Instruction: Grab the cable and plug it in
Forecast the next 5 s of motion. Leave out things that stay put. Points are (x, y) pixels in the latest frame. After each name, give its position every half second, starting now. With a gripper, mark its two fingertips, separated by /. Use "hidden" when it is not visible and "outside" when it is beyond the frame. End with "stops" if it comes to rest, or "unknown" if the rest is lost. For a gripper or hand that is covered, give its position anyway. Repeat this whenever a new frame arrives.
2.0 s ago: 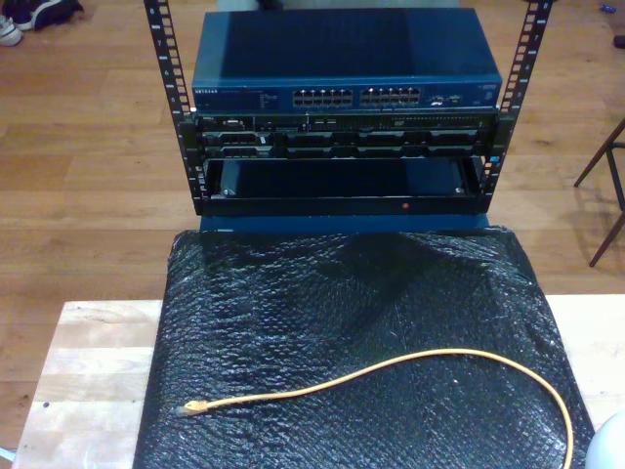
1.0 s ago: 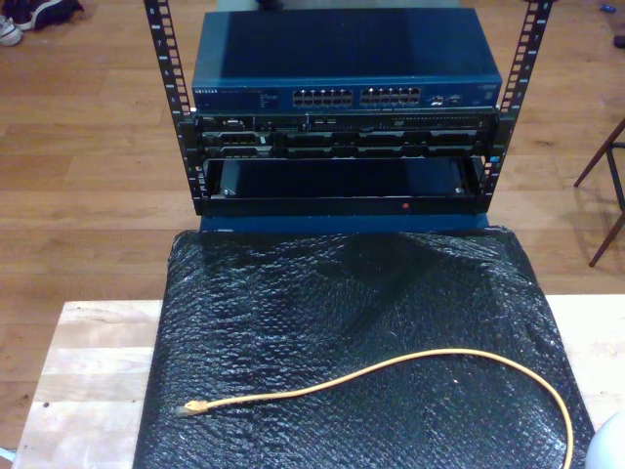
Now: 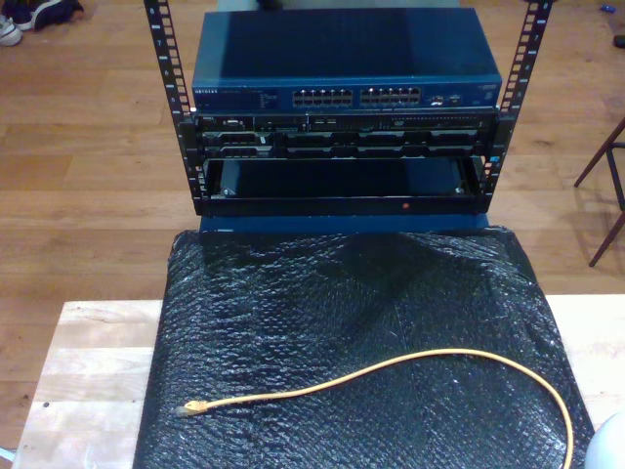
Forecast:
right gripper: outside outside outside outside outside outside outside outside outside (590, 273)/(616, 335) (529, 266)/(557, 328)

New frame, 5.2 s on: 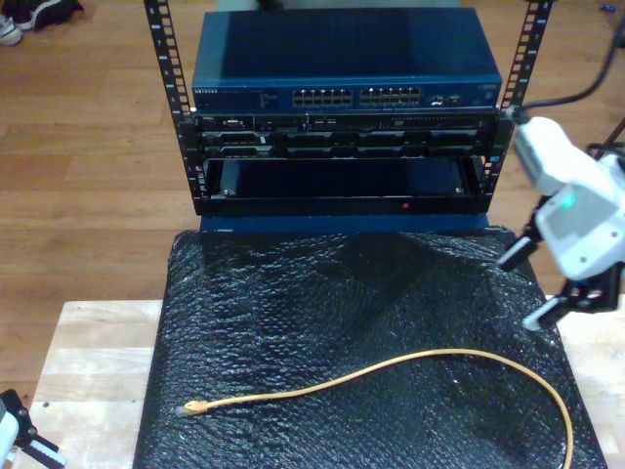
left gripper: (64, 463)/(29, 467) (67, 461)/(35, 467) (74, 459)/(45, 467) (82, 458)/(55, 467) stops
right gripper: (499, 263)/(527, 324) (432, 268)/(457, 329) (363, 275)/(384, 336) (287, 297)/(310, 359) (250, 323)/(269, 385) (239, 346)/(250, 409) (225, 366)/(231, 427) (214, 380)/(218, 430) (215, 389)/(219, 421) (216, 395)/(218, 414) (214, 394)/(216, 410)

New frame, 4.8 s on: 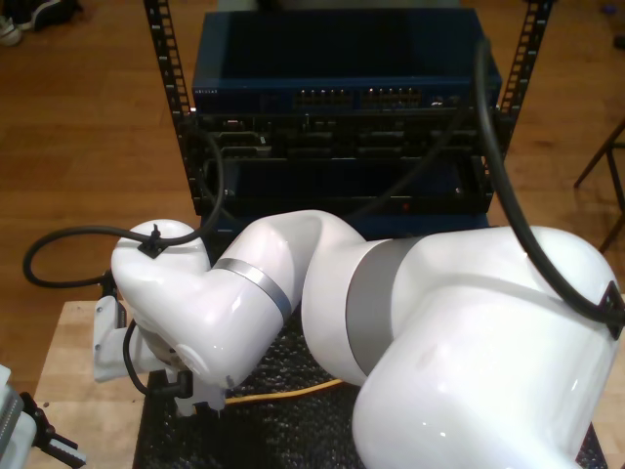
yellow ethernet cable: (402, 360) (400, 358) (403, 355) (427, 338) (447, 330) (456, 332) (461, 333) stops
left gripper: (84, 459)/(59, 467) (84, 459)/(59, 467) (85, 460)/(60, 467) (87, 461)/(61, 467) (117, 436)/(93, 461) (166, 394)/(145, 448) (190, 367)/(170, 439) (173, 363)/(156, 435) (150, 364)/(136, 435) (108, 382)/(99, 451) (103, 392)/(94, 460)
right gripper: (216, 397)/(218, 412) (212, 391)/(214, 405) (208, 379)/(209, 395) (236, 336)/(237, 353) (279, 303)/(281, 319) (318, 291)/(321, 305) (331, 290)/(335, 303) (307, 306)/(309, 321) (287, 320)/(288, 339) (282, 326)/(283, 353) (285, 327)/(287, 351)

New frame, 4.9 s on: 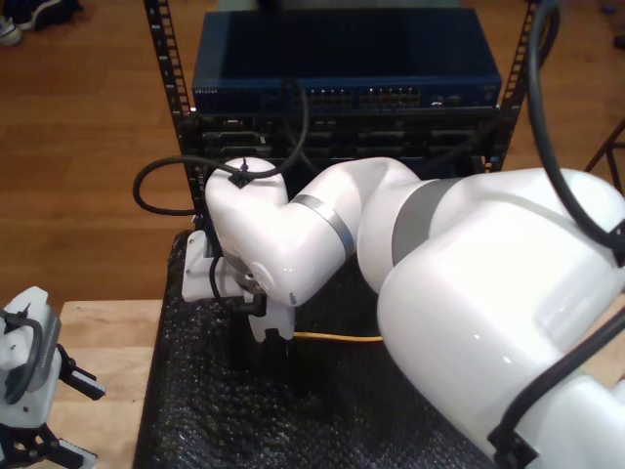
yellow ethernet cable: (461, 333) (461, 333) (460, 332) (459, 328) (466, 322) (473, 326) (478, 334) (483, 342) (481, 344) (478, 346) (475, 348)
left gripper: (103, 392)/(94, 460) (104, 392)/(94, 460) (104, 392)/(95, 460) (105, 392)/(96, 461) (120, 385)/(111, 453) (177, 338)/(168, 407) (224, 307)/(215, 374) (271, 276)/(263, 342) (300, 263)/(290, 331) (319, 254)/(308, 321) (322, 252)/(313, 313)
right gripper: (285, 326)/(287, 352) (284, 328)/(286, 347) (284, 327)/(286, 341) (284, 312)/(285, 329) (297, 288)/(299, 304) (328, 270)/(333, 286) (345, 272)/(350, 289) (361, 275)/(367, 292) (355, 272)/(361, 290) (350, 270)/(356, 289) (347, 271)/(352, 290)

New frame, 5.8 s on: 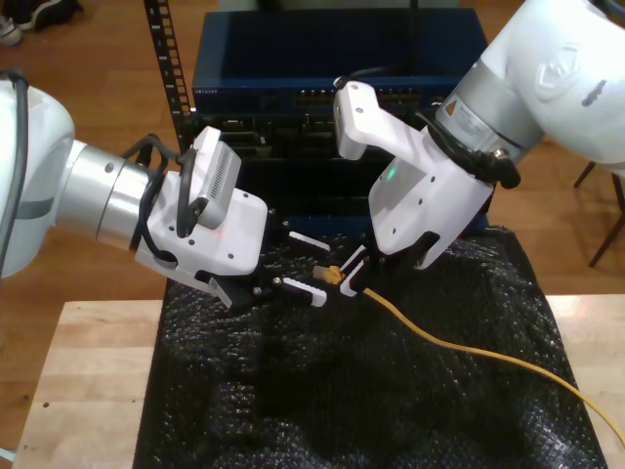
yellow ethernet cable: (471, 350) (471, 350) (471, 350) (471, 350) (472, 351) (471, 353) (468, 359) (463, 351) (462, 346) (461, 342) (460, 337)
left gripper: (328, 248)/(322, 299) (331, 255)/(325, 295) (332, 257)/(327, 290) (331, 261)/(328, 287) (333, 261)/(330, 280) (334, 264)/(331, 283) (325, 269)/(321, 287) (295, 249)/(292, 264) (294, 242)/(290, 257) (292, 236)/(288, 249) (288, 229)/(286, 241)
right gripper: (341, 272)/(347, 291) (341, 272)/(347, 291) (341, 272)/(347, 291) (341, 271)/(347, 291) (345, 263)/(351, 289) (360, 223)/(371, 281) (379, 194)/(397, 269) (372, 204)/(404, 292) (346, 196)/(375, 289) (320, 189)/(347, 286) (296, 181)/(320, 280)

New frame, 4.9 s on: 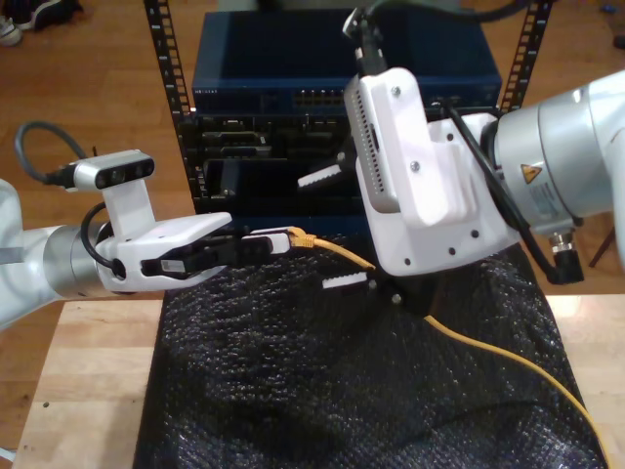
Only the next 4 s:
yellow ethernet cable: (461, 338) (457, 333) (453, 334) (451, 324) (449, 313) stops
left gripper: (290, 231)/(287, 243) (282, 224)/(282, 234) (277, 228)/(278, 234) (274, 230)/(275, 234) (270, 224)/(271, 228) (269, 225)/(271, 229) (269, 226)/(271, 230) (269, 227)/(270, 231) (261, 231)/(259, 229)
right gripper: (299, 183)/(324, 284) (287, 176)/(305, 264) (282, 189)/(296, 257) (278, 202)/(288, 246) (280, 205)/(288, 244) (278, 207)/(285, 243) (275, 209)/(282, 242) (272, 211)/(278, 240) (274, 212)/(279, 237)

